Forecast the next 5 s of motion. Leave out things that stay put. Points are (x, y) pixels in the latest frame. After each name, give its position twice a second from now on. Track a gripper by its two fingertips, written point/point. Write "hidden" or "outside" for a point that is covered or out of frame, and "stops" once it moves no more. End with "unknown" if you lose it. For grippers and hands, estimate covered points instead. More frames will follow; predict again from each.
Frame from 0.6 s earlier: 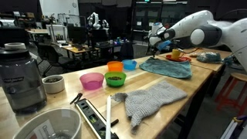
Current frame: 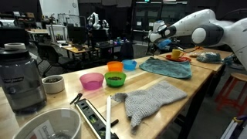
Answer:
gripper: (160, 52)/(154, 55) (158, 53)/(153, 56) (159, 55)/(154, 58) (158, 55)/(153, 59) (158, 54)/(154, 58) (160, 54)/(155, 58) (158, 52)/(153, 56) (158, 51)/(153, 56) (159, 52)/(154, 57) (160, 51)/(156, 55) (165, 50)/(161, 53)

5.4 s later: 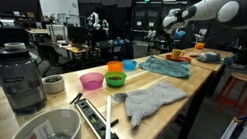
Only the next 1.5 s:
gripper: (169, 49)/(165, 52) (176, 50)/(172, 52) (184, 55)/(180, 57) (191, 60)/(188, 63)

